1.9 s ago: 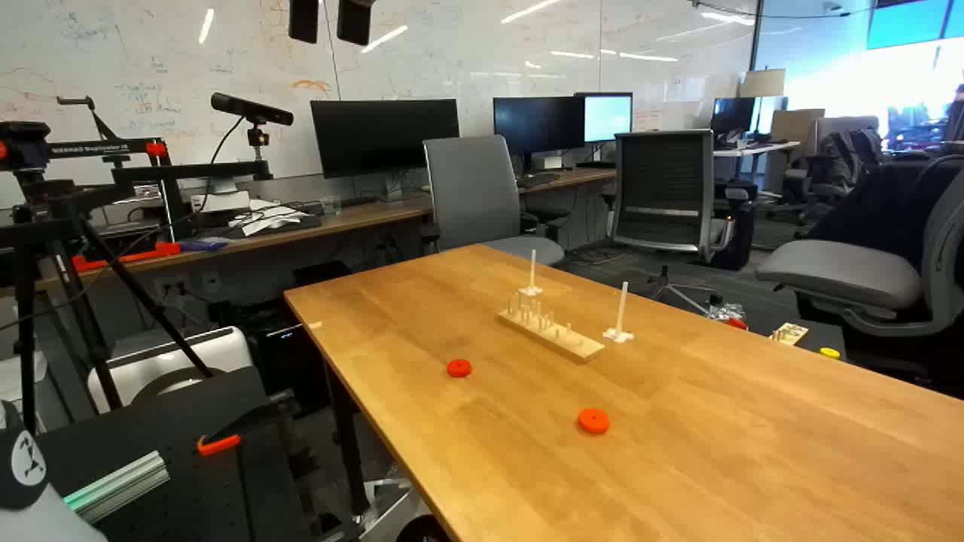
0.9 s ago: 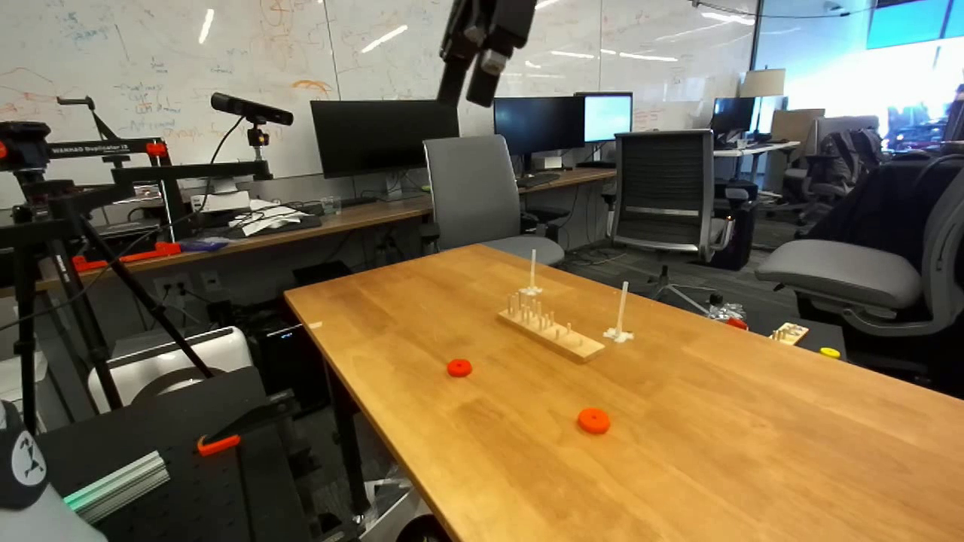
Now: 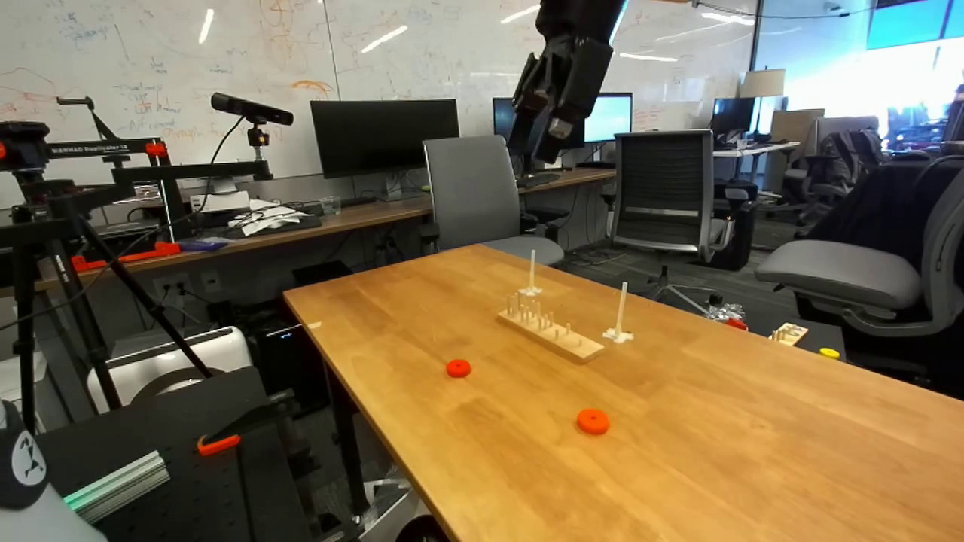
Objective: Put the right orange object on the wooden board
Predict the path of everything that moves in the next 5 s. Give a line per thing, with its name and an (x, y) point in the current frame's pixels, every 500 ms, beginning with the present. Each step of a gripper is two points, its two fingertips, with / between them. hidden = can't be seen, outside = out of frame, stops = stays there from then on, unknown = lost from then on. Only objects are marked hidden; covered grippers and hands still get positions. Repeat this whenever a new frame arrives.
gripper: (544, 163)/(517, 153) (604, 202)/(586, 174) (716, 256)/(700, 228) (674, 338)/(662, 318) (682, 354)/(661, 340) (697, 368)/(665, 357) (676, 388)/(648, 372) (676, 398)/(651, 370) (661, 421)/(639, 380) (658, 427)/(636, 386) (647, 434)/(626, 393)

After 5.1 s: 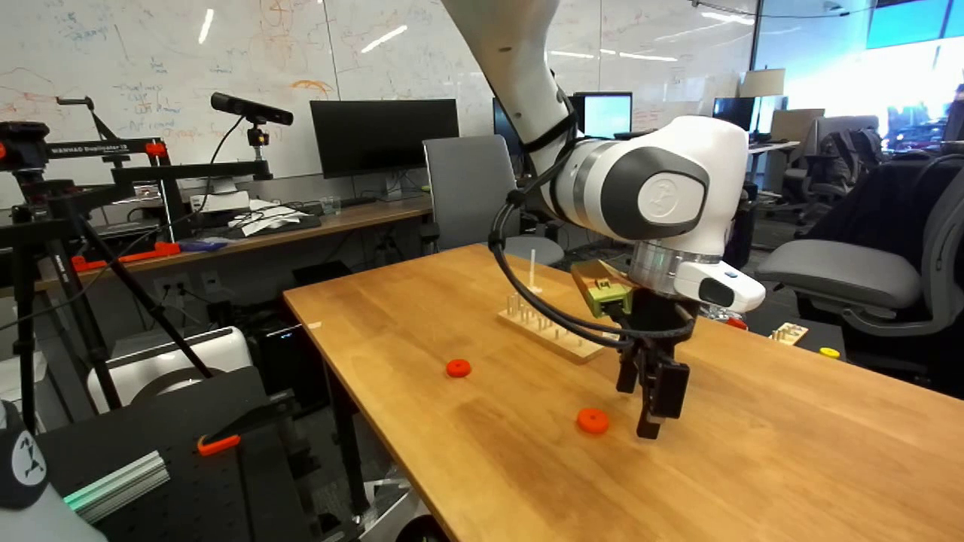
orange ring disc: (593, 422) (593, 422) (593, 422) (595, 427) (596, 432) (592, 415) (584, 384) (576, 352) (567, 318) (562, 314) (559, 324)
gripper: (644, 436)/(623, 394) (634, 442)/(614, 400) (630, 445)/(611, 402) (617, 461)/(597, 413) (605, 470)/(582, 419) (600, 453)/(589, 427) (602, 432)/(591, 408) (582, 374)/(575, 357) (565, 324)/(561, 312) (560, 318)/(557, 309) (558, 331)/(555, 323)

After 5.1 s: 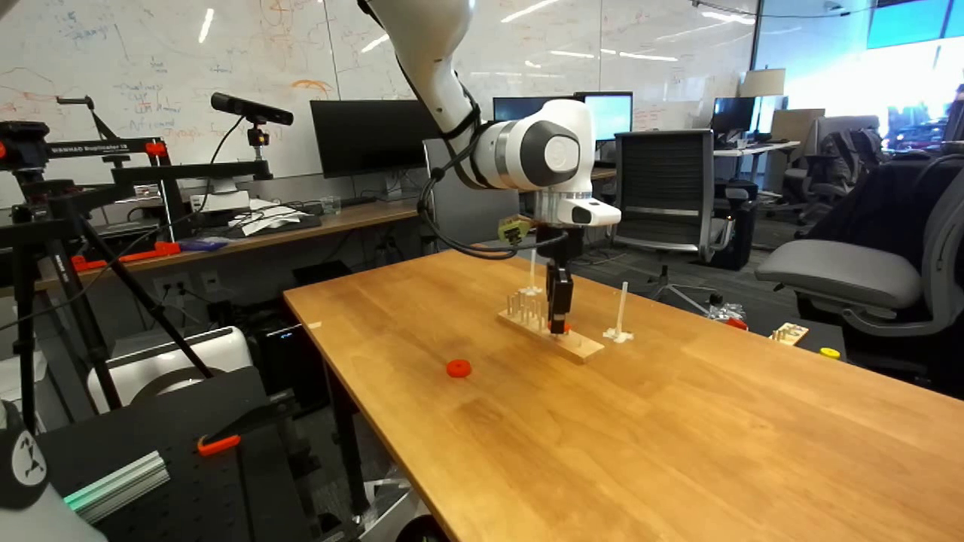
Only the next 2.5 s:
gripper: (557, 332)/(555, 324) (554, 331)/(552, 323) (556, 333)/(553, 325) (557, 341)/(553, 332) (571, 331)/(562, 315) (594, 305)/(583, 286)

